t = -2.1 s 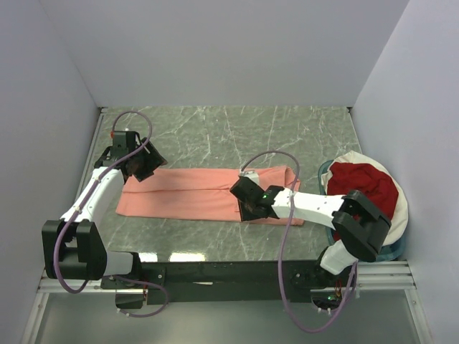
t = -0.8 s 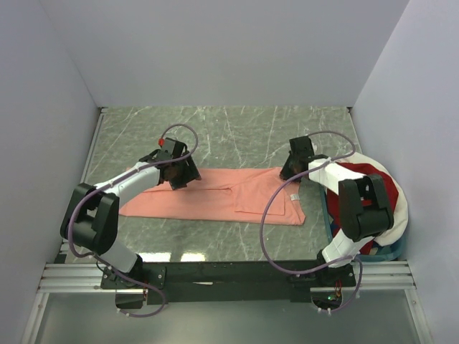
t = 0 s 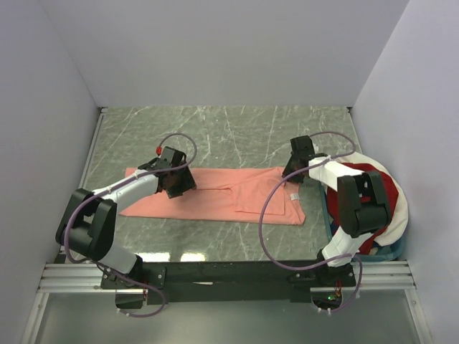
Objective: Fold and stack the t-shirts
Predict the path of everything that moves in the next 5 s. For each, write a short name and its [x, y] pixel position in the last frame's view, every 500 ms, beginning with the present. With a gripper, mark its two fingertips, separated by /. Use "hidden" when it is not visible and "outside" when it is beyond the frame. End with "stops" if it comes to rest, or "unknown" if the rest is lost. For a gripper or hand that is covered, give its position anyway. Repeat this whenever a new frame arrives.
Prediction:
salmon pink t-shirt: [213, 195] [213, 195] [213, 194] [218, 191] [229, 188] [243, 186] [247, 186] [247, 189] [249, 197] [241, 199] [232, 196]
robot's left gripper: [183, 193]/[195, 187] [180, 194]/[189, 190] [178, 200]/[185, 197] [187, 205]/[194, 201] [223, 197]/[229, 192] [258, 203]/[266, 198] [227, 201]/[235, 198] [209, 219]/[215, 218] [222, 245]/[228, 244] [210, 239]/[221, 236] [203, 195]/[211, 191]
robot's right gripper: [285, 178]/[287, 179] [274, 180]/[277, 181] [264, 197]/[267, 199] [262, 181]/[265, 182] [253, 152]/[256, 153] [253, 140]/[258, 141] [265, 124]/[272, 126] [264, 142]/[270, 143] [253, 156]/[260, 157] [235, 158]/[242, 157] [221, 152]/[229, 150]

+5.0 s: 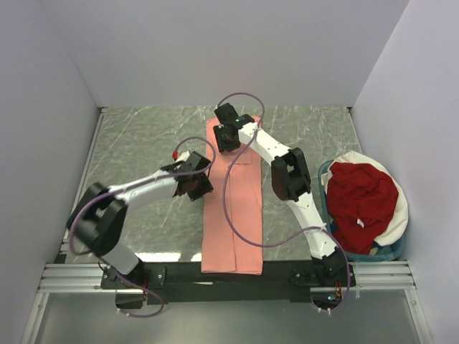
salmon pink t-shirt: [232, 196] [232, 196] [232, 196] [235, 186] [236, 180] [237, 174] stops
robot's left gripper: [203, 195]/[211, 190] [204, 180]/[212, 176] [202, 179]/[210, 176] [205, 165]/[209, 164] [200, 153]/[209, 148] [210, 196]/[218, 194] [220, 230]/[229, 230] [218, 239]/[228, 240] [221, 239]/[228, 239] [221, 241]/[222, 241] [218, 242]/[218, 242]
robot's right gripper: [221, 152]/[229, 150] [237, 139]/[245, 138] [256, 163]/[262, 164] [255, 149]/[255, 149] [254, 141]/[260, 143] [262, 176]/[269, 177] [259, 205]/[265, 206] [257, 205]/[264, 206] [257, 208]/[263, 209] [258, 212]/[264, 213] [257, 213]/[263, 214]

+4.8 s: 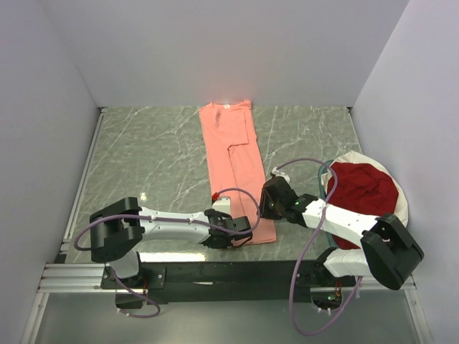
salmon pink t-shirt: [237, 174] [237, 174] [237, 174] [236, 174] [235, 176] [235, 176] [235, 176] [234, 177] [234, 180] [231, 183] [231, 183]
robot's left gripper: [220, 242]/[220, 242] [217, 240]/[222, 240] [217, 240]/[226, 239] [222, 240]/[222, 240] [214, 242]/[214, 242] [212, 243]/[212, 243] [212, 235]/[215, 235] [222, 243]/[223, 243] [216, 248]/[217, 248] [204, 251]/[207, 250] [197, 254]/[205, 252]
robot's right gripper: [258, 213]/[264, 213] [254, 215]/[260, 215] [249, 223]/[255, 223] [252, 228]/[258, 229] [251, 228]/[257, 228] [252, 228]/[258, 229] [260, 227]/[266, 228] [264, 236]/[270, 236] [263, 242]/[268, 242] [262, 250]/[267, 251] [258, 253]/[263, 255]

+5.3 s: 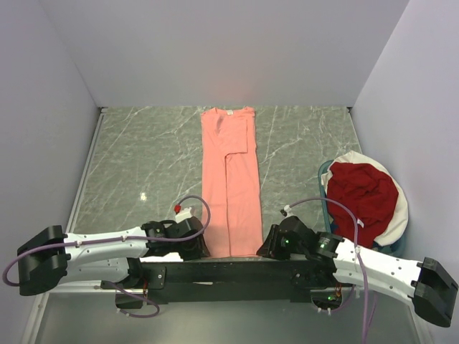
salmon pink t-shirt: [231, 183] [231, 183] [231, 174] [230, 164] [230, 157] [230, 155] [229, 153] stops
robot's left gripper: [201, 256]/[209, 254] [204, 256]/[205, 256] [206, 250]/[206, 250] [209, 202]/[209, 202] [211, 169]/[211, 168] [209, 159]/[209, 159] [203, 158]/[208, 155] [205, 149]/[206, 148] [215, 160]/[215, 160] [210, 157]/[210, 157] [204, 153]/[204, 153]
robot's right gripper: [258, 254]/[262, 255] [261, 256]/[261, 256] [260, 248]/[260, 248] [256, 199]/[256, 199] [254, 165]/[254, 165] [257, 162]/[257, 162] [255, 154]/[255, 155] [250, 154]/[256, 156] [238, 152]/[243, 154] [250, 153]/[254, 155] [249, 153]/[254, 155]

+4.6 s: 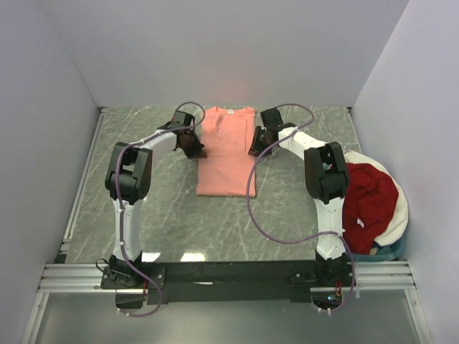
robot's left gripper: [206, 156]/[206, 156] [205, 151]/[205, 151] [206, 149]/[206, 149] [203, 152]/[204, 152] [213, 175]/[214, 175] [217, 193]/[217, 193] [205, 196]/[206, 196] [195, 197]/[197, 196] [194, 197]/[199, 193] [197, 195]/[199, 193] [196, 202]/[196, 202]
robot's right gripper: [250, 153]/[254, 155] [249, 153]/[254, 155] [250, 154]/[255, 155] [255, 159]/[260, 161] [241, 176]/[246, 177] [241, 195]/[245, 196] [248, 195]/[253, 196] [255, 197]/[260, 198] [254, 197]/[259, 199] [251, 195]/[255, 196] [254, 201]/[254, 201]

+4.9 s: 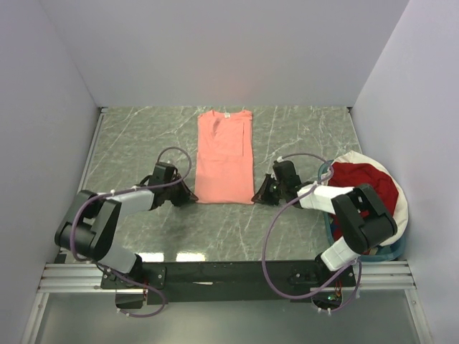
salmon pink t-shirt: [225, 158] [226, 176] [226, 188] [227, 180] [227, 173] [226, 167] [225, 164] stops
robot's left gripper: [197, 198]/[197, 198] [194, 221]/[194, 221] [191, 230]/[191, 230] [197, 207]/[197, 207] [199, 169]/[199, 169] [200, 143]/[200, 143] [199, 141]/[199, 141] [189, 138]/[194, 135] [210, 144]/[210, 144] [206, 145]/[206, 145] [201, 143]/[201, 143]
robot's right gripper: [253, 199]/[253, 199] [256, 220]/[256, 220] [262, 231]/[262, 231] [263, 210]/[263, 210] [262, 173]/[262, 173] [259, 143]/[259, 143] [253, 142]/[253, 142] [260, 139]/[267, 142] [231, 147]/[238, 148] [215, 145]/[220, 147] [212, 144]/[217, 146]

